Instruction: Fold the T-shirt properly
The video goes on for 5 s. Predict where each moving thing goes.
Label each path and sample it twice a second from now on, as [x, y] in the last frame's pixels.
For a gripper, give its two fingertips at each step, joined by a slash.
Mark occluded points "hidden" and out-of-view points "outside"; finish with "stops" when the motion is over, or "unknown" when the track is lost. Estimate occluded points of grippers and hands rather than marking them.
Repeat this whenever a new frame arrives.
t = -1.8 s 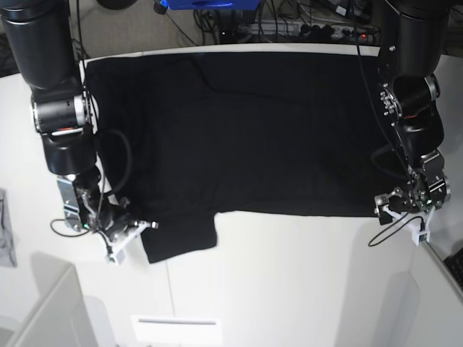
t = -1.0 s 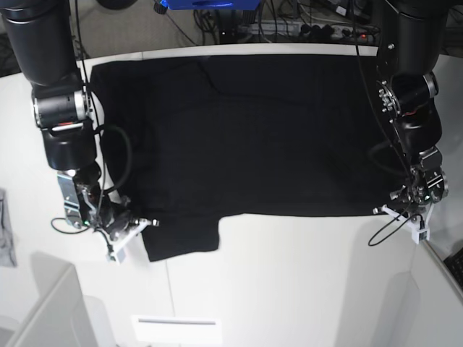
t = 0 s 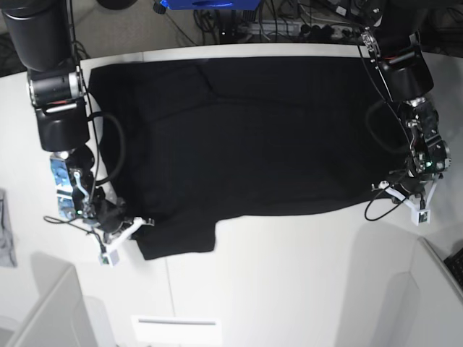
black T-shirt with sun print: [240, 140] [242, 135] [244, 128] [245, 120] [246, 116] [247, 113] [248, 110] [249, 107] stops
robot's left gripper: [394, 202]/[393, 202] [400, 188]/[399, 188] [405, 169]/[404, 169] [409, 160]/[408, 160] [409, 154]/[407, 154] [408, 145]/[406, 145] [408, 141]/[407, 140] [410, 132]/[409, 132] stops
robot's right gripper: [139, 241]/[138, 241] [132, 227]/[132, 227] [129, 214]/[129, 214] [117, 203]/[116, 203] [116, 185]/[115, 185] [118, 169]/[117, 169] [109, 164]/[109, 164] [100, 154]/[99, 154] [102, 141]/[101, 141] [108, 130]/[107, 130] [107, 124]/[107, 124]

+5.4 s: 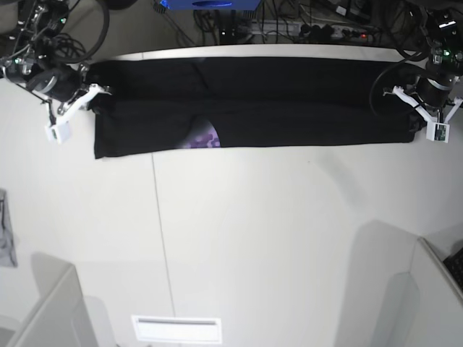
black T-shirt with sun print: [251, 103] [251, 103] [251, 103] [251, 103] [250, 103] [249, 114] [247, 128] [246, 140] stops
robot's left gripper: [411, 130]/[410, 129] [409, 118]/[408, 118] [422, 121]/[402, 118] [412, 126]/[412, 126] [410, 120]/[409, 120] [392, 103]/[392, 103] [383, 133]/[383, 134] [430, 145]/[430, 146] [437, 124]/[410, 139] [413, 131]/[390, 147] [402, 130]/[402, 131]
robot's right gripper: [108, 116]/[108, 116] [104, 118]/[103, 118] [112, 119]/[94, 115] [116, 157]/[116, 157] [95, 158]/[95, 158] [118, 123]/[118, 123] [113, 158]/[112, 158] [111, 162]/[111, 162] [114, 161]/[114, 161] [116, 155]/[115, 155] [116, 155]/[115, 155]

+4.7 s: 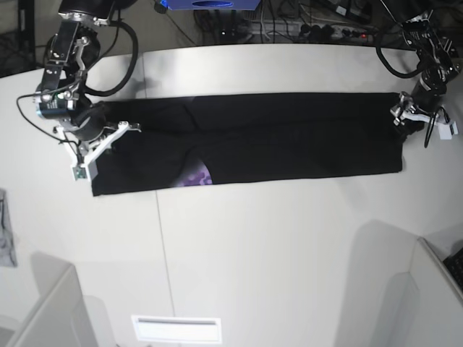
black T-shirt with sun print: [246, 140] [250, 138] [269, 136] [257, 136] [246, 136] [239, 137] [234, 137] stops
robot's left gripper: [410, 131]/[394, 142] [407, 130]/[406, 130] [431, 133]/[430, 134] [392, 138]/[390, 138] [338, 132]/[336, 132] [303, 143]/[302, 143] [272, 149]/[270, 148] [270, 144]/[269, 144] [281, 147]/[256, 141] [253, 137]/[218, 123] [381, 127]/[381, 127]
robot's right gripper: [115, 155]/[115, 155] [115, 151]/[115, 151] [116, 150]/[115, 150] [121, 150]/[121, 150] [121, 150]/[120, 150] [120, 151]/[120, 151] [120, 151]/[120, 151] [120, 151]/[120, 151] [120, 150]/[120, 150] [122, 150]/[122, 150] [123, 174]/[101, 160]

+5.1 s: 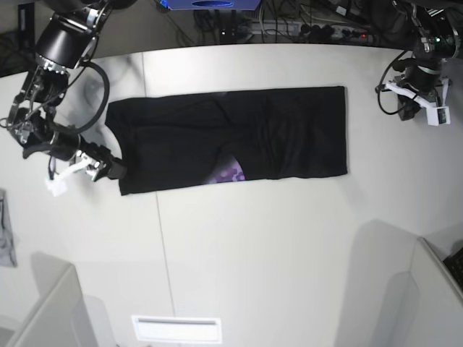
black T-shirt with sun print: [231, 137] [231, 137] [231, 137] [226, 139] [217, 142] [229, 141] [252, 140] [261, 140] [269, 141] [273, 140] [273, 140]
robot's left gripper: [400, 120]/[400, 120] [417, 102]/[416, 102] [379, 127]/[379, 127] [333, 141]/[333, 141] [313, 145]/[313, 145] [317, 148]/[317, 148] [315, 147]/[315, 147] [310, 147]/[310, 147] [311, 148]/[311, 148] [311, 147]/[311, 147] [357, 141]/[357, 141]
robot's right gripper: [119, 180]/[99, 164] [136, 166]/[115, 153] [153, 157]/[134, 149] [138, 151]/[136, 150] [129, 167]/[127, 166] [157, 175]/[154, 175] [222, 165]/[219, 165] [244, 172]/[241, 172] [265, 171]/[262, 171] [291, 158]/[288, 158] [281, 161]/[278, 161]

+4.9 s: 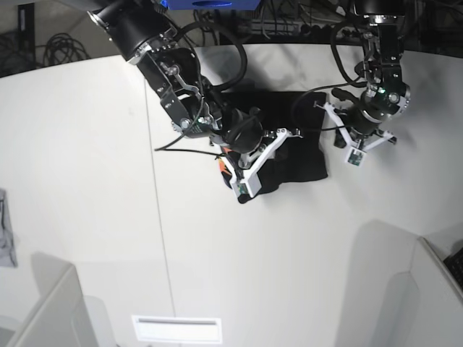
robot's left gripper: [333, 145]/[333, 145] [434, 109]/[433, 109] [442, 98]/[442, 98] [442, 98]/[442, 98] [442, 98]/[442, 98] [442, 98]/[442, 98] [427, 114]/[427, 114] [411, 132]/[375, 129] [351, 158]/[315, 150] [325, 155]/[295, 154] [303, 148]/[296, 148]
robot's right gripper: [283, 161]/[280, 161] [277, 160]/[274, 160] [286, 164]/[283, 163] [288, 157]/[276, 156] [301, 154]/[275, 152] [344, 140]/[316, 148] [284, 177]/[268, 179] [207, 166]/[207, 166] [195, 156]/[195, 156] [188, 152]/[188, 152] [169, 154]/[168, 154]

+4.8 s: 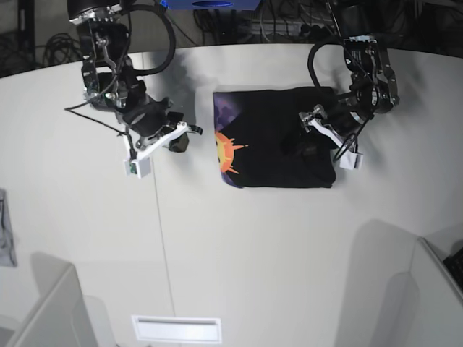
black T-shirt with sun print: [276, 139] [265, 132] [250, 128] [228, 124] [212, 115] [208, 118] [202, 120] [203, 119] [204, 118] [209, 124] [211, 129]
robot's left gripper: [307, 153]/[287, 153] [291, 149]/[285, 147] [257, 154]/[253, 148] [225, 151]/[225, 143] [203, 145]/[204, 137] [198, 145]/[199, 138] [184, 146]/[186, 139] [193, 143]/[195, 136] [191, 144]/[193, 137] [190, 168]/[198, 140] [178, 224]/[179, 184]
robot's right gripper: [183, 154]/[183, 154] [137, 151]/[137, 150] [106, 140]/[106, 140] [85, 128]/[85, 128] [80, 120]/[80, 120] stops

